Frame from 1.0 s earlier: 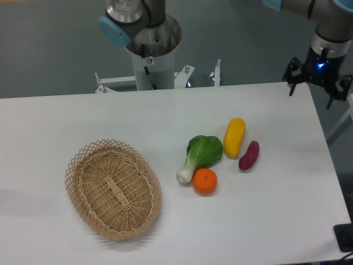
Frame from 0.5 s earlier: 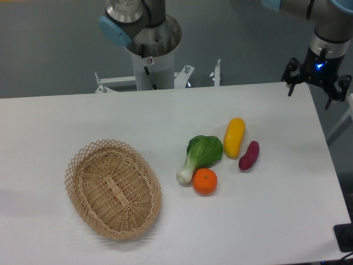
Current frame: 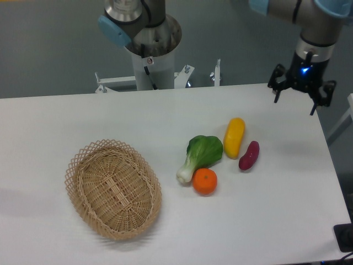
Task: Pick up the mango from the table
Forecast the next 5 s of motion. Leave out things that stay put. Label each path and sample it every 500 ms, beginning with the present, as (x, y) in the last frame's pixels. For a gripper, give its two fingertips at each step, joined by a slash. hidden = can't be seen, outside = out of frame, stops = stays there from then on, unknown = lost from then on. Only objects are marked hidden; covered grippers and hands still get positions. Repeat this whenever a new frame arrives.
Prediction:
yellow mango: (234, 138) (234, 138) (234, 138) (234, 138) (234, 138) (234, 138) (234, 139) (238, 138) (256, 133) (271, 130) (267, 136)
gripper: (311, 111)/(279, 100) (270, 119)/(240, 111) (251, 126)/(224, 116) (251, 132)/(225, 122) (254, 132)/(228, 122) (249, 133)/(224, 123) (243, 133)/(230, 127) (243, 132)/(236, 129) (261, 127)/(254, 124) (279, 123)/(270, 121) (271, 129)/(261, 128)

